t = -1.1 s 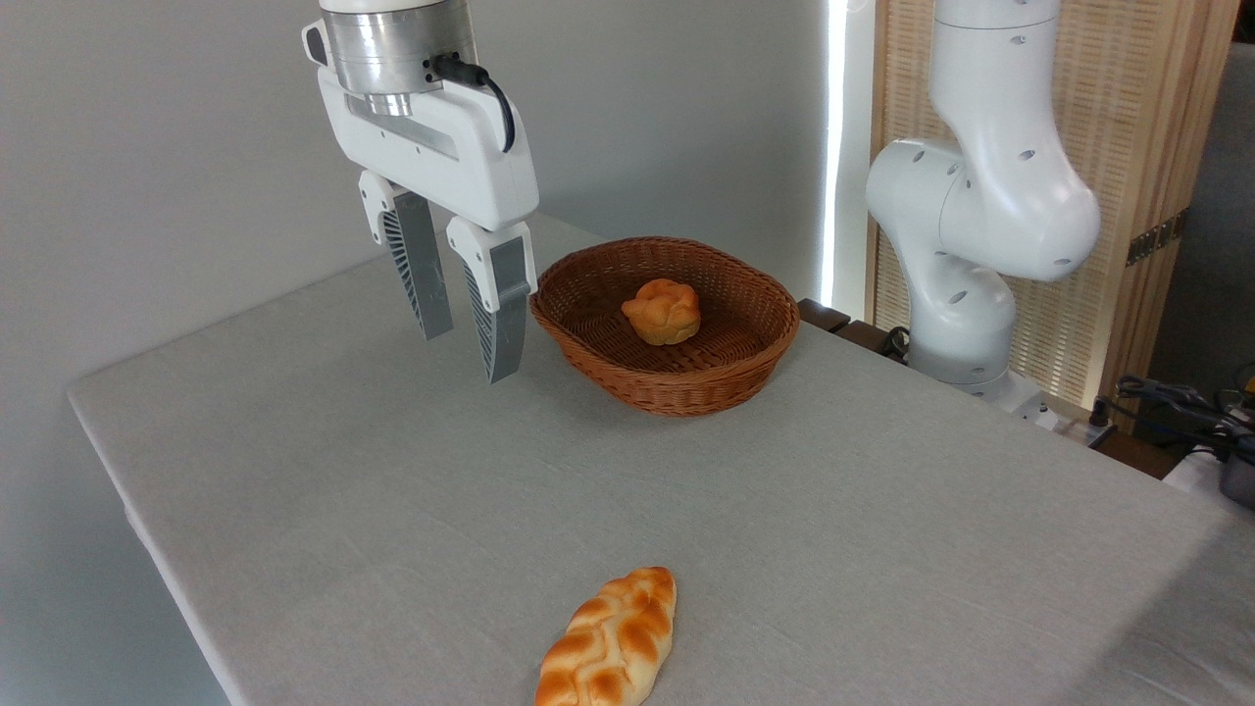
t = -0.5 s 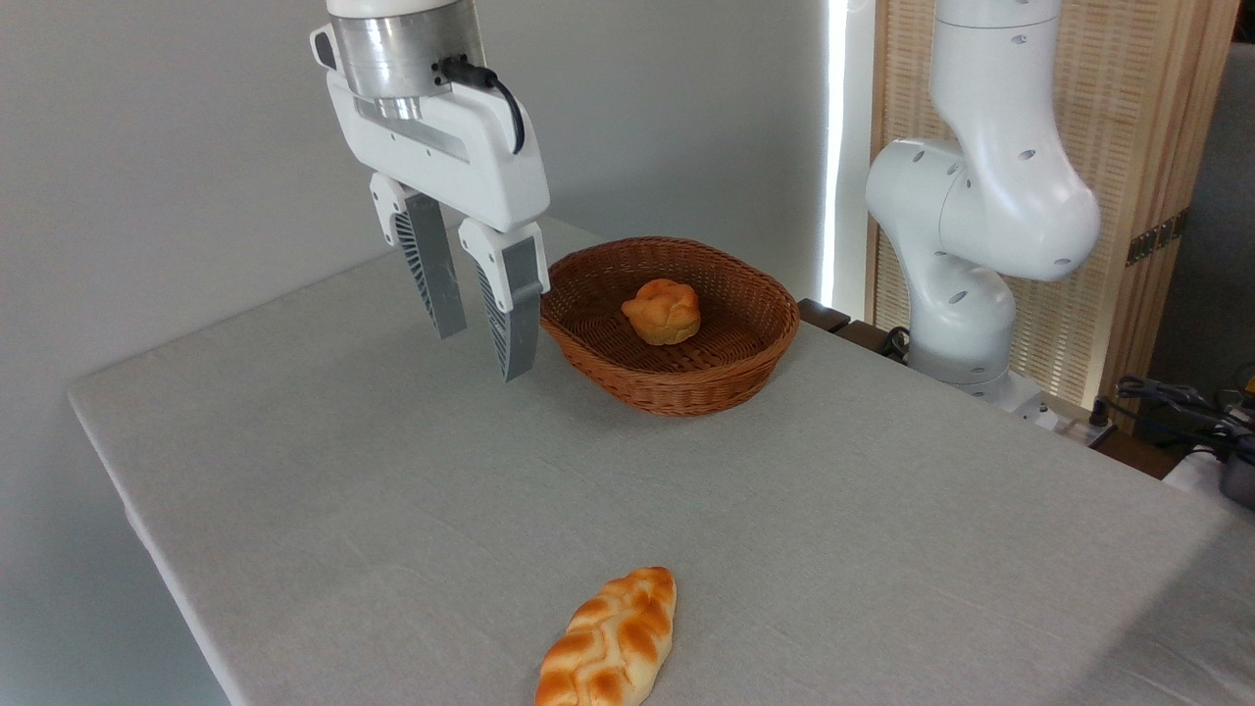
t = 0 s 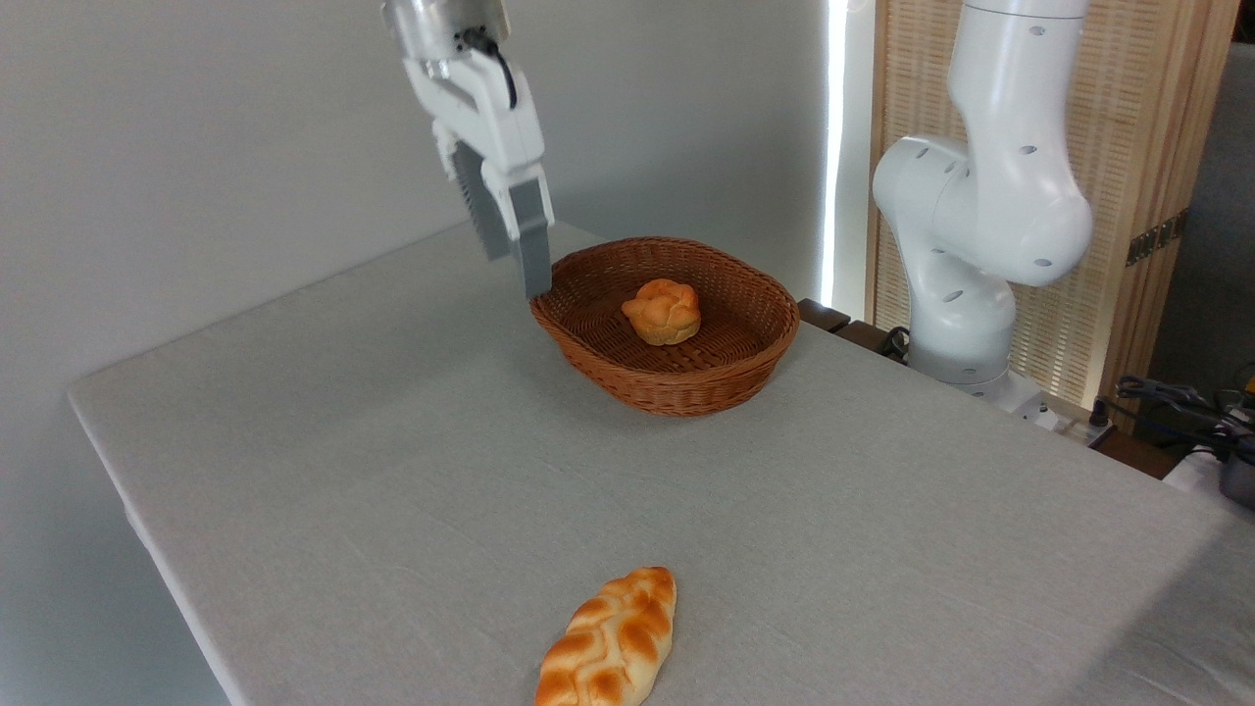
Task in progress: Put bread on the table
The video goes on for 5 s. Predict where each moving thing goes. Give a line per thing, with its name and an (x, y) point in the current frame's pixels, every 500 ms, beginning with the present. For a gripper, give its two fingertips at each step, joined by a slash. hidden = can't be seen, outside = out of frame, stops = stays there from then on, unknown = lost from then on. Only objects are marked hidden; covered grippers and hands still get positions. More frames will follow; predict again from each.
round bread roll: (663, 312) (663, 312) (664, 314) (665, 316) (663, 314) (647, 306) (555, 269) (455, 422) (440, 461) stops
robot gripper: (535, 298)/(494, 259) (632, 296)/(613, 272) (659, 307)/(646, 284) (669, 320)/(657, 296) (665, 318)/(659, 302) (647, 302)/(643, 288) (559, 259)/(551, 249) (459, 413)/(448, 396) (430, 446)/(404, 415) (495, 409)/(433, 372) (534, 369)/(460, 332)

